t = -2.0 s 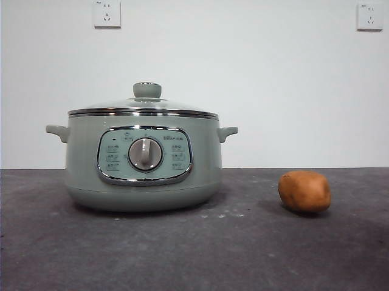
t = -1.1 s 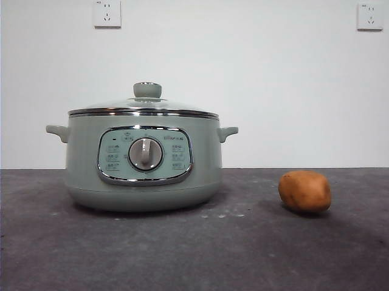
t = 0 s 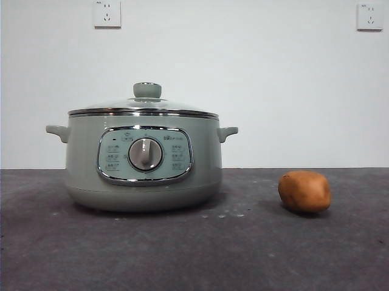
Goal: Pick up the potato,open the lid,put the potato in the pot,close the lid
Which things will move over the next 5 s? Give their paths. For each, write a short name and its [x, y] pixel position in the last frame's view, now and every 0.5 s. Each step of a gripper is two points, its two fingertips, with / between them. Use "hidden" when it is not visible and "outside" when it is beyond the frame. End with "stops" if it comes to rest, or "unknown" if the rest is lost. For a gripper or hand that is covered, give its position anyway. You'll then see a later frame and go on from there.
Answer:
orange-brown potato: [305, 192] [305, 192] [305, 192] [305, 192] [305, 192] [305, 192] [305, 192] [314, 120] [353, 15] [369, 2] [369, 2]
left gripper: outside outside outside outside outside outside outside outside [85, 29]/[117, 14] [127, 92]/[161, 83] [136, 94]/[158, 89]
right gripper: outside outside outside outside [283, 118]/[334, 133] [279, 173]/[332, 180] [285, 189]/[326, 188] [295, 116]/[335, 114] [328, 11]/[376, 13] outside outside

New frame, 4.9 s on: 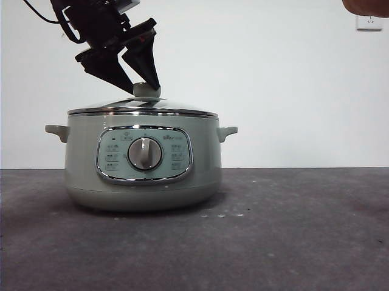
orange-brown potato: [369, 2] [369, 2] [369, 2] [353, 1] [255, 24] [163, 77] hidden hidden hidden hidden hidden
glass pot lid with knob: [144, 104] [144, 104] [145, 103] [120, 47] [67, 8] hidden hidden hidden hidden hidden [114, 13]
left gripper: [136, 95]/[158, 89] [137, 93]/[158, 89] [138, 92]/[159, 88] [111, 28]/[134, 23] outside outside outside outside outside outside outside
right gripper: outside outside outside outside [209, 21]/[243, 36] [149, 69]/[180, 78] [132, 127]/[161, 133] [127, 126]/[163, 130] [146, 45]/[186, 65] outside outside

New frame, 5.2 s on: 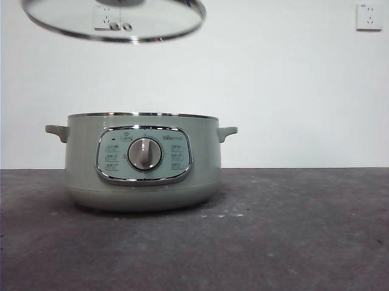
glass pot lid with knob: [114, 13] [141, 82] [144, 97] [145, 103] stops
left gripper: outside [135, 63]/[156, 59] [138, 81]/[160, 79] [139, 90]/[160, 88] [137, 92]/[158, 89] [136, 92]/[157, 89] [136, 90]/[157, 88] [132, 71]/[153, 67] outside outside outside

